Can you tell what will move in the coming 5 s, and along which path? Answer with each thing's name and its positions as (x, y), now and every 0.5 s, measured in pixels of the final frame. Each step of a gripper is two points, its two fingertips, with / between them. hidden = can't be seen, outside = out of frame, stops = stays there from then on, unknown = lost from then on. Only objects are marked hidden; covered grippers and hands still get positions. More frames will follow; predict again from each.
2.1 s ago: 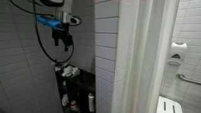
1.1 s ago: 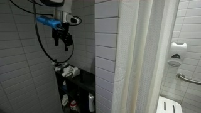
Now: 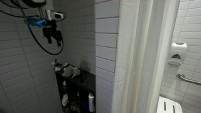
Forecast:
gripper: (59, 47)/(51, 44) (56, 49)/(49, 47) (58, 51)/(52, 49) (62, 56)/(57, 54) (64, 56)/(60, 53) (67, 56)/(65, 52) (70, 57)/(68, 53) (70, 59)/(68, 55) (69, 63)/(67, 59) (68, 63)/(66, 59) (67, 62)/(66, 59)

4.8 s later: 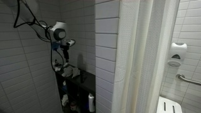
gripper: (67, 62)/(66, 59) (67, 62)/(66, 59) (67, 62)/(66, 59) (67, 62)/(66, 59) (68, 64)/(68, 59) (70, 70)/(70, 65) (71, 72)/(72, 67) (73, 75)/(73, 70) (74, 76)/(74, 71) (75, 77)/(73, 72) (76, 77)/(73, 73)

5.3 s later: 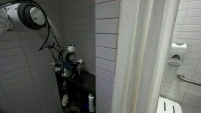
white cloth: (70, 72) (70, 72) (71, 72) (71, 72) (71, 72) (72, 72) (73, 72) (74, 73) (75, 73) stops
gripper: (77, 78)/(74, 74) (77, 78)/(76, 76) (77, 77)/(77, 77) (78, 77)/(77, 77) (82, 76)/(82, 76) (84, 76)/(83, 76) (85, 76)/(85, 76) (86, 77)/(86, 77) (87, 79)/(87, 79) (89, 79)/(88, 79) (90, 80)/(88, 77)

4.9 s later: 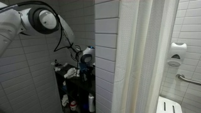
gripper: (90, 80)/(88, 77) (89, 79)/(86, 74) (85, 78)/(82, 73) (85, 78)/(82, 74) (85, 68)/(81, 63) (83, 68)/(79, 64) (81, 71)/(76, 67) (79, 72)/(74, 69) (73, 76)/(68, 73) (68, 79)/(63, 76) (65, 78)/(61, 74)

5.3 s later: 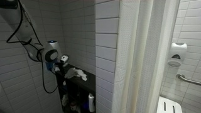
gripper: (64, 76)/(62, 71) (70, 76)/(69, 71) (72, 76)/(71, 73) (73, 75)/(73, 75) (67, 79)/(67, 78) (63, 88)/(61, 85) (66, 87)/(62, 84) (65, 83)/(60, 81) (64, 82)/(59, 79) stops

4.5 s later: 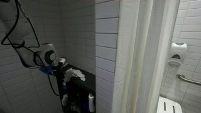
gripper: (63, 82)/(58, 79) (63, 82)/(58, 79) (63, 82)/(58, 79) (63, 82)/(58, 79) (63, 82)/(58, 79) (65, 80)/(61, 76) (69, 79)/(68, 73) (72, 77)/(74, 71) (73, 76)/(76, 69) (74, 73)/(77, 66) (75, 72)/(79, 67)

